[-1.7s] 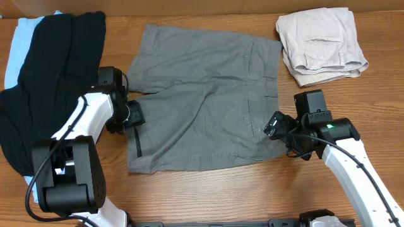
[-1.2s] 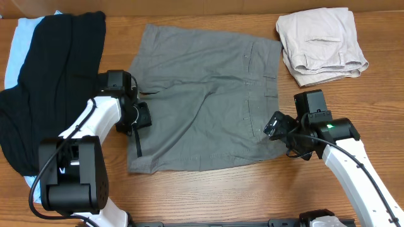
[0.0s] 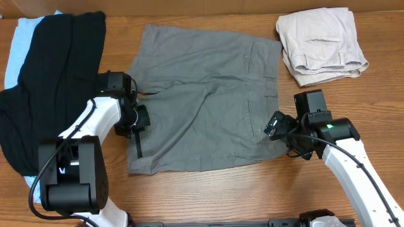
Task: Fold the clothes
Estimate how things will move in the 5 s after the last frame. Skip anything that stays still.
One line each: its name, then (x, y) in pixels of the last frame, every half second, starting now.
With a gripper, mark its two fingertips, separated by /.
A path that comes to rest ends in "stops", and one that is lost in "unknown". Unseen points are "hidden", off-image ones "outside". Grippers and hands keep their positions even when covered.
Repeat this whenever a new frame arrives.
grey shorts: (203, 99) (197, 99) (194, 99) (194, 99) (194, 99) (194, 99) (194, 99) (193, 99) (193, 100) (193, 100) (198, 104)
robot's left gripper: (142, 127)/(142, 127) (112, 101)/(113, 100) (90, 95)/(118, 81) (85, 87)/(119, 73) (93, 116)/(128, 101) (120, 160)/(140, 141) (125, 174)/(137, 154) (120, 167)/(128, 150) (123, 158)/(123, 158) (124, 158)/(124, 158) (125, 163)/(125, 163)
robot's right gripper: (267, 128)/(292, 145) (267, 127)/(292, 144) (269, 129)/(295, 145) (282, 138)/(306, 160) (261, 165)/(288, 188) (255, 160)/(280, 183) (249, 156)/(274, 177) (248, 155)/(273, 176) (248, 149)/(270, 166) (254, 149)/(267, 161) (265, 160)/(266, 161)

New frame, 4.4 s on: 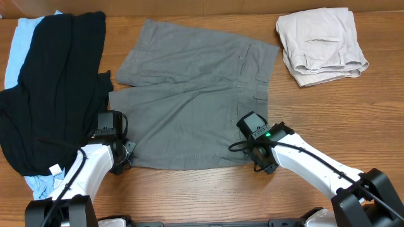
grey shorts: (193, 100) (197, 104) (204, 104) (209, 104) (211, 97) (213, 95) stops
robot's left gripper: (123, 158)/(124, 158) (124, 159)/(124, 158) (114, 133)/(114, 133) (109, 123)/(109, 123) (136, 59)/(136, 59) (148, 48)/(151, 46) (133, 55)/(157, 42) (124, 60)/(155, 52) (128, 64)/(159, 60) (162, 81)/(163, 81) (163, 94)/(163, 94)
robot's right gripper: (255, 152)/(267, 163) (262, 156)/(262, 156) (277, 159)/(277, 159) (282, 178)/(282, 178) (295, 120)/(295, 120) (293, 100)/(293, 101) (291, 86)/(312, 107) (265, 103)/(290, 120) (249, 111)/(275, 125) (249, 111)/(275, 125) (249, 121)/(275, 134)

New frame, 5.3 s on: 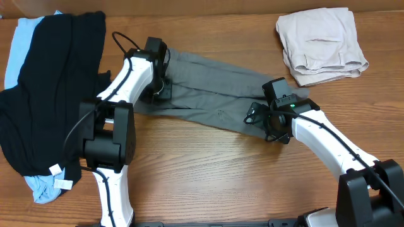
grey shorts: (214, 95) (213, 95) (196, 102) (186, 108) stops
robot's left gripper: (160, 100)/(160, 100) (157, 105)/(158, 105) (132, 129)/(133, 129) (130, 118)/(130, 118) (152, 110)/(152, 110) (157, 110)/(157, 110) (159, 108)/(159, 107) (161, 74)/(161, 74) (160, 55)/(160, 55) (109, 70)/(124, 65) (125, 89)/(125, 89)
robot's right gripper: (249, 119)/(274, 132) (248, 117)/(274, 131) (244, 107)/(269, 117) (251, 113)/(251, 113) (246, 121)/(246, 121) (246, 121)/(246, 121) (246, 121)/(246, 121) (247, 120)/(247, 120) (247, 120)/(247, 120) (236, 116)/(255, 121) (237, 115)/(258, 120)

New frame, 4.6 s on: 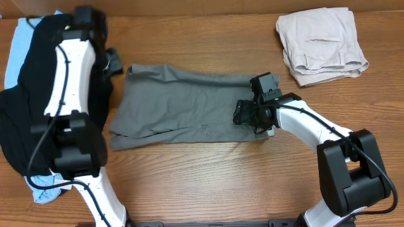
grey shorts: (189, 107) (189, 107) (189, 107) (189, 107) (189, 107) (189, 107) (192, 110) (200, 114) (208, 114) (192, 115) (187, 115)
robot's left gripper: (105, 81)/(119, 75) (127, 89)/(127, 89) (137, 98)/(137, 98) (138, 98)/(138, 98) (139, 98)/(139, 98) (139, 99)/(139, 99) (140, 100)/(140, 100) (147, 109)/(147, 109) (169, 109)/(169, 109) (170, 108)/(170, 108) (169, 113)/(169, 113)
robot's right gripper: (235, 115)/(256, 120) (237, 112)/(259, 116) (263, 94)/(290, 103) (261, 99)/(283, 108) (259, 113)/(283, 123) (256, 108)/(275, 116) (261, 110)/(267, 114) (277, 117)/(277, 118) (273, 95)/(273, 96) (199, 100)/(199, 100) (189, 101)/(189, 101)

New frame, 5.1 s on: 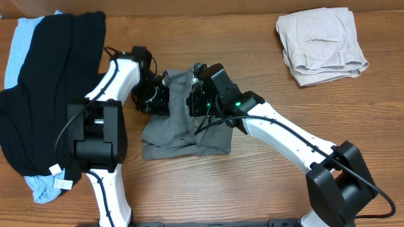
grey shorts: (187, 115) (187, 115) (187, 115) (187, 115) (187, 115) (198, 116) (225, 103) (228, 102) (230, 102) (238, 98) (247, 93)
robot's left gripper: (167, 113)/(169, 113) (142, 71)/(158, 68) (122, 62)/(142, 57) (122, 60)/(143, 54) (122, 58)/(143, 52) (122, 55)/(143, 50) (120, 54)/(142, 49) (119, 54)/(142, 48) (118, 55)/(142, 50) stops
robot's right gripper: (189, 101)/(189, 101) (185, 101)/(186, 101) (149, 131)/(175, 119) (201, 115)/(205, 115) (207, 133)/(207, 133) (219, 138)/(219, 138) (247, 90)/(259, 91) (232, 79)/(255, 82) (219, 115)/(241, 119) (232, 126)/(259, 131) (253, 117)/(279, 116)

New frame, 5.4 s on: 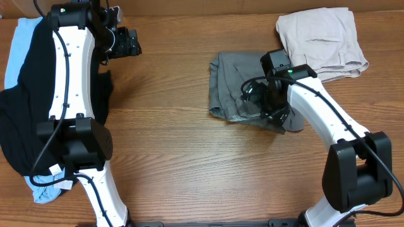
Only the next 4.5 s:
grey shorts: (254, 89) (254, 89) (253, 87) (252, 88) (254, 98) (254, 103) (250, 95) (245, 84) (237, 79) (245, 44)
robot's right gripper: (245, 102)/(268, 120) (257, 107)/(270, 132) (255, 102)/(267, 120) (262, 114)/(265, 117) (277, 128)/(278, 129) (267, 131)/(277, 140) (250, 110)/(265, 125) (261, 105)/(265, 108) (254, 91)/(255, 91) (265, 27)/(266, 28)

